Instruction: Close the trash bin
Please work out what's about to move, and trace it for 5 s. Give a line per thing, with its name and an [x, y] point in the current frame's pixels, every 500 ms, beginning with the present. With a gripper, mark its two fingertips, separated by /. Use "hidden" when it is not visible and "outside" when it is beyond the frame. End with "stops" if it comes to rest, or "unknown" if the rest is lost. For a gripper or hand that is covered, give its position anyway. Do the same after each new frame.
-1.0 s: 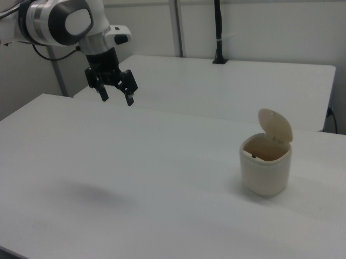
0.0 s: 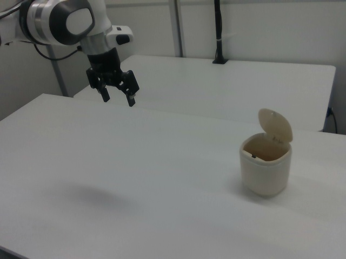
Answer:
cream trash bin lid: [276, 126] [276, 126] [276, 126] [276, 126] [275, 126] [275, 126] [273, 128] [269, 133] [267, 141] [266, 147] [266, 148]
gripper: [132, 105]/[109, 101] [164, 93]/[141, 88] [210, 82]/[201, 77] [241, 75]/[241, 75] [269, 86]/[268, 86] [272, 106]/[272, 106] [277, 113]/[277, 113] [271, 125]/[270, 125] [264, 142]/[263, 142] [260, 148]/[260, 148] [259, 150]/[259, 150]

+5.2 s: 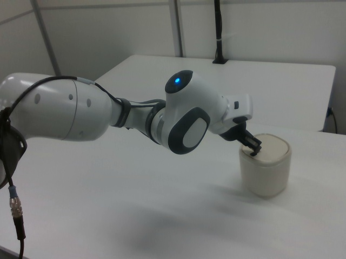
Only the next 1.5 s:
gripper: [259, 150]/[259, 149] [212, 116]/[212, 116] [131, 98]/[129, 97] [123, 101]/[105, 93]

